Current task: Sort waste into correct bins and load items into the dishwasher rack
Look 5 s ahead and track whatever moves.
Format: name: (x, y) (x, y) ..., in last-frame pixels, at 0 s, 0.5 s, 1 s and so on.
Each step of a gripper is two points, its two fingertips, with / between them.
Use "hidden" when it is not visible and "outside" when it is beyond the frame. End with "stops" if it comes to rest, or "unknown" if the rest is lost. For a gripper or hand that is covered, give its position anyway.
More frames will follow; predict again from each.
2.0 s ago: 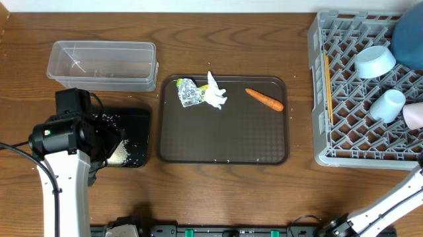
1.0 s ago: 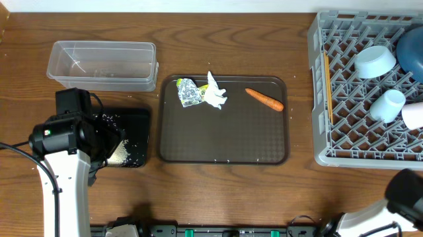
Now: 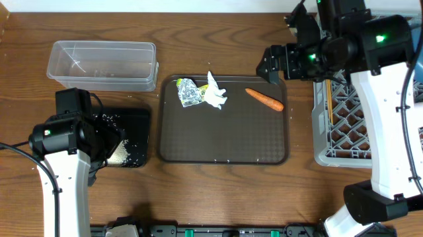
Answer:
robot's left gripper: (92, 171)/(115, 140) (92, 171)/(115, 140) (92, 171)/(115, 140) (92, 171)/(115, 140) (92, 171)/(115, 140) (92, 171)/(115, 140) (92, 171)/(115, 140) (98, 171)/(119, 140) (148, 142)/(166, 117) (184, 109)/(217, 95) (196, 102)/(224, 89)
robot's right gripper: (256, 70)/(291, 69) (252, 76)/(284, 69) (253, 95)/(276, 87) (269, 63)/(303, 56) (293, 58)/(328, 61) (318, 60)/(357, 66) (329, 63)/(367, 76) stops

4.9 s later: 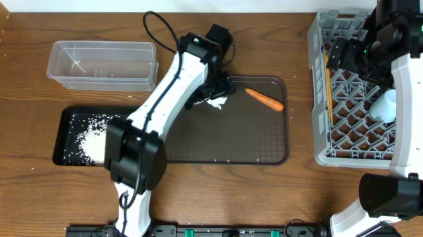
crumpled white napkin: (215, 93) (215, 93) (215, 93) hidden hidden (119, 78) stops
robot's left gripper: (193, 105)/(223, 94) (211, 102)/(234, 88) (210, 104)/(225, 94) (217, 96)/(218, 96) (169, 51)/(170, 50) (111, 62)/(122, 43) (130, 70)/(145, 48) (178, 89)/(201, 72) (186, 99)/(214, 82) (186, 112)/(211, 94) (185, 102)/(207, 81)

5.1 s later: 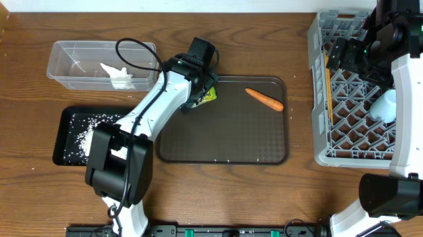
silver and yellow foil wrapper: (192, 95) (192, 95) (192, 95) (193, 97) (195, 90) (157, 50) (115, 45) (131, 63) stops
robot's left gripper: (187, 103)/(207, 81) (195, 110)/(211, 86) (201, 104)/(208, 92) (200, 106)/(206, 97) (200, 101)/(201, 100) (173, 69)/(173, 68) (115, 68)/(125, 45) (134, 70)/(150, 43) (201, 90)/(226, 69) (228, 93)/(254, 72) (249, 100)/(270, 77)

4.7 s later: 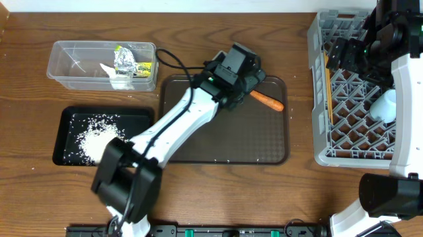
orange carrot: (265, 99) (265, 99) (265, 99) (265, 99) (265, 99) (262, 103) (261, 124) (260, 157) (260, 161) stops
robot's left gripper: (239, 94)/(261, 71) (248, 105)/(268, 83) (251, 107)/(268, 88) (260, 92)/(274, 76) (265, 86)/(269, 82) (265, 93)/(266, 93) (217, 105)/(217, 105) (216, 119)/(246, 115) (225, 136)/(254, 147) (246, 144)/(264, 172) (250, 137)/(265, 165)

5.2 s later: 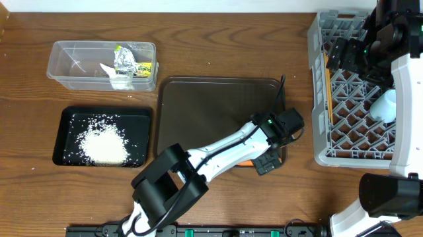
orange carrot: (258, 161) (259, 161) (258, 155) (254, 145) (224, 129) (168, 113) (115, 115) (98, 131) (104, 134) stops
robot's left gripper: (249, 138)/(264, 166) (248, 141)/(262, 168) (250, 143)/(260, 163) (245, 141)/(252, 151) (239, 128)/(243, 132) (181, 93)/(187, 93) (104, 110)/(108, 106) (104, 140)/(107, 133) (109, 143)/(114, 130) (111, 160)/(118, 143) (107, 201)/(125, 164)

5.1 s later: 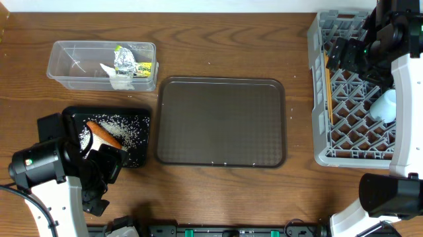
robot's left gripper: (107, 200)/(125, 164) (107, 200)/(125, 164) (107, 200)/(125, 164) (107, 200)/(125, 164) (107, 200)/(125, 164) (105, 202)/(124, 166) (109, 197)/(129, 163) (109, 196)/(130, 163) (116, 167)/(144, 143) (115, 157)/(145, 140) (109, 160)/(140, 143)

